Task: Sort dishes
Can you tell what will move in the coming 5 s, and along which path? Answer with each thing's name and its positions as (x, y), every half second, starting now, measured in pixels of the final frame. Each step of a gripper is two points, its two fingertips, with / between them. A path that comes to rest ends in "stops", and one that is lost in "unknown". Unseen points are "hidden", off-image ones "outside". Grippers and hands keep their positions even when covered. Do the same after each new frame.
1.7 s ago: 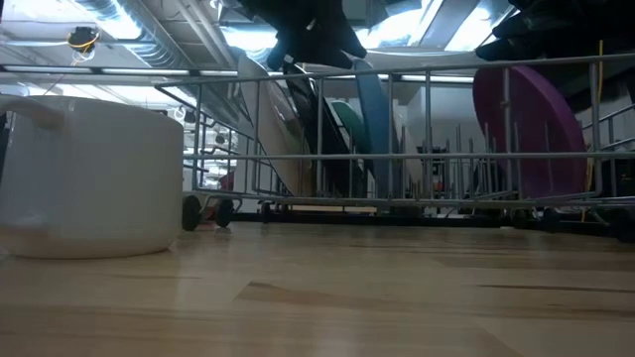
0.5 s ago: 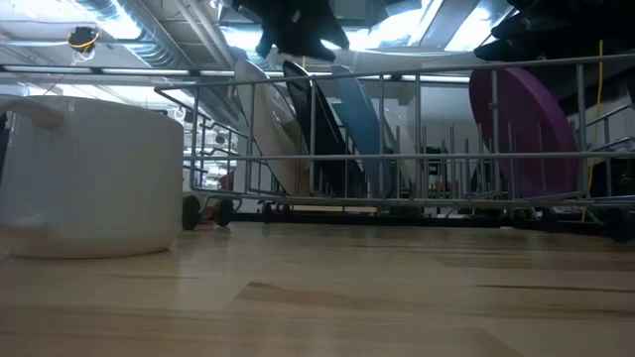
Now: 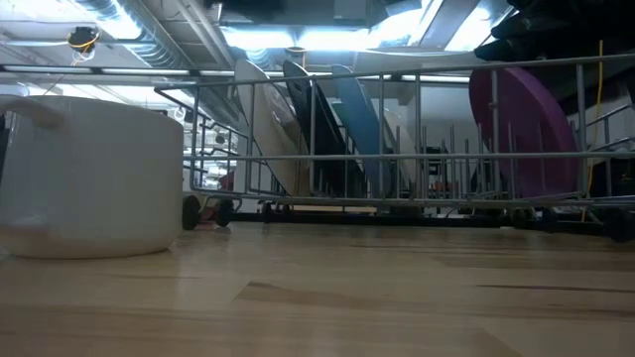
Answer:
robot's left gripper: (277, 21)/(288, 13) (164, 74)/(177, 75) (140, 131)/(148, 137) (136, 173)/(141, 181) (139, 182)/(144, 193) (140, 180)/(146, 191) (153, 177)/(161, 186) (160, 187)/(170, 196) (173, 182)/(186, 188) (160, 193)/(169, 201) (153, 197)/(160, 207)

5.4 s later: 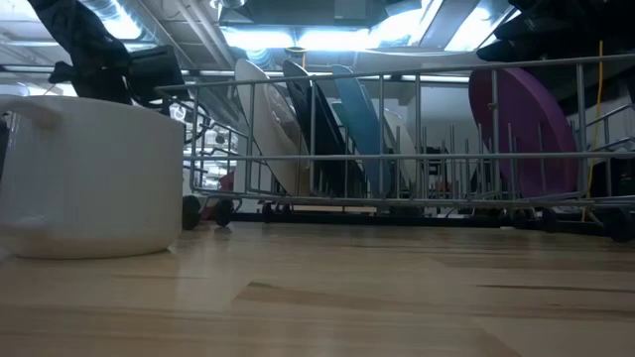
white bowl: hidden hidden (146, 178) (156, 166) (168, 150) (179, 134) (193, 95) (207, 60) (208, 45) (214, 67) (185, 142)
robot's left gripper: (150, 208)/(152, 210) (165, 203)/(166, 204) (181, 174)/(181, 174) (180, 139)/(180, 139) (179, 113)/(179, 113) (189, 83)/(189, 83) (196, 41)/(196, 41) outside outside outside (207, 89)/(207, 89)
robot's right gripper: (495, 34)/(480, 54) (496, 35)/(481, 55) (496, 35)/(481, 55) (494, 33)/(479, 53) (492, 29)/(477, 49) outside/(458, 4) outside/(432, 12) (403, 16)/(398, 31) outside/(389, 14) (367, 7)/(368, 22) (365, 19)/(366, 33)

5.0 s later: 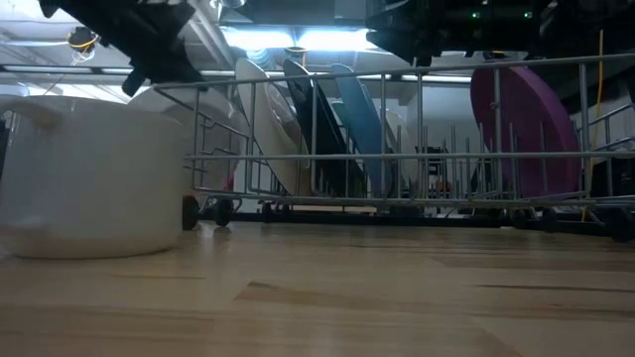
white bowl: (185, 142) (167, 160) (154, 178) (138, 193) hidden hidden hidden hidden hidden hidden (158, 153)
robot's left gripper: (207, 89)/(207, 89) (197, 115)/(197, 115) (178, 147)/(178, 147) (165, 187)/(165, 187) (153, 202)/(154, 204) (140, 202)/(144, 208) (136, 212)/(139, 222) (141, 212)/(141, 213) (153, 189)/(154, 189) (157, 156)/(157, 156) (164, 117)/(164, 117)
robot's right gripper: (365, 19)/(366, 33) (365, 20)/(366, 34) (364, 31)/(365, 44) (365, 44)/(365, 57) (366, 50)/(366, 62) (366, 50)/(366, 62) (368, 59)/(368, 71) (368, 59)/(368, 71) (368, 58)/(367, 70) (369, 53)/(367, 66) (371, 50)/(367, 63)

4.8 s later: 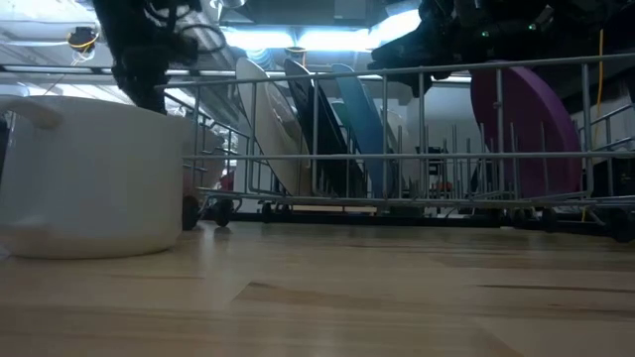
white bowl: (161, 163) (153, 139) (172, 98) (193, 54) (205, 32) (209, 42) (207, 50) (208, 51) (209, 54) (211, 59) (206, 66)
robot's left gripper: (163, 133)/(163, 133) (159, 97)/(159, 97) (171, 51)/(171, 51) outside outside outside outside outside outside outside (207, 9)/(207, 9)
robot's right gripper: (371, 50)/(367, 63) (371, 49)/(367, 63) (368, 36)/(365, 49) (366, 28)/(364, 42) (366, 14)/(368, 28) (360, 28)/(362, 41) (358, 31)/(361, 43) outside/(354, 11) outside outside (267, 2)/(267, 3)

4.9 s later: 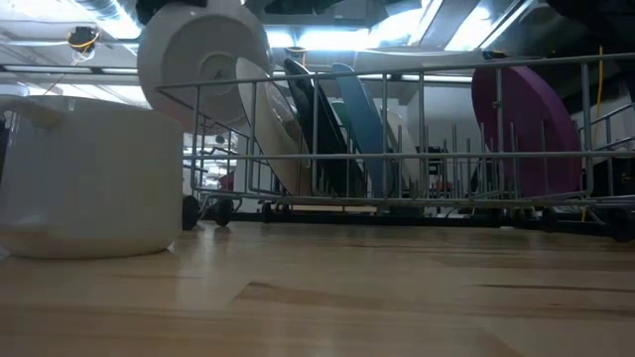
white bowl: (205, 65) (209, 69) (214, 78) (215, 78) (215, 83) (215, 88) (214, 92) (223, 96) (229, 100) (229, 89) (227, 75)
robot's left gripper: (208, 6)/(208, 6) (212, 16)/(212, 16) (218, 28)/(218, 28) (218, 28)/(218, 28) (219, 36)/(219, 36) (218, 42)/(218, 42) (212, 50)/(211, 50) (210, 54)/(209, 55) (214, 28)/(214, 30) (196, 0)/(197, 0) outside
robot's right gripper: (268, 3)/(268, 4) (265, 5)/(264, 6) (271, 13)/(268, 15) (262, 34)/(258, 35) (259, 47)/(256, 48) (255, 61)/(254, 61) (254, 63)/(253, 63) (252, 66)/(252, 66) (254, 71)/(254, 71) (247, 64)/(246, 63) (250, 33)/(250, 33)

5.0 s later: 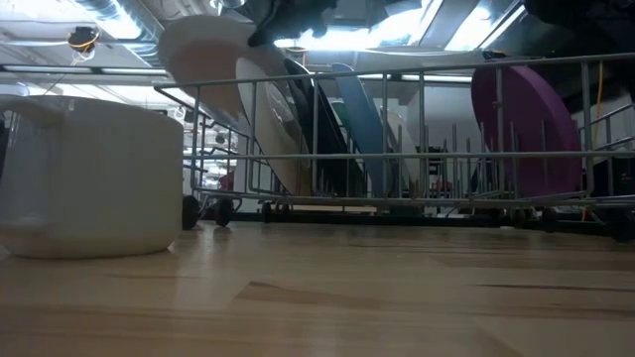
white bowl: (227, 75) (246, 58) hidden hidden hidden hidden hidden (343, 2) hidden hidden hidden
robot's left gripper: outside outside outside outside (194, 2)/outside (211, 39)/(213, 38) (217, 45)/(219, 42) (228, 42)/(230, 37) (255, 34)/(257, 29) outside outside
robot's right gripper: (250, 33)/(250, 33) (271, 12)/(271, 13) outside outside outside outside outside outside outside outside outside

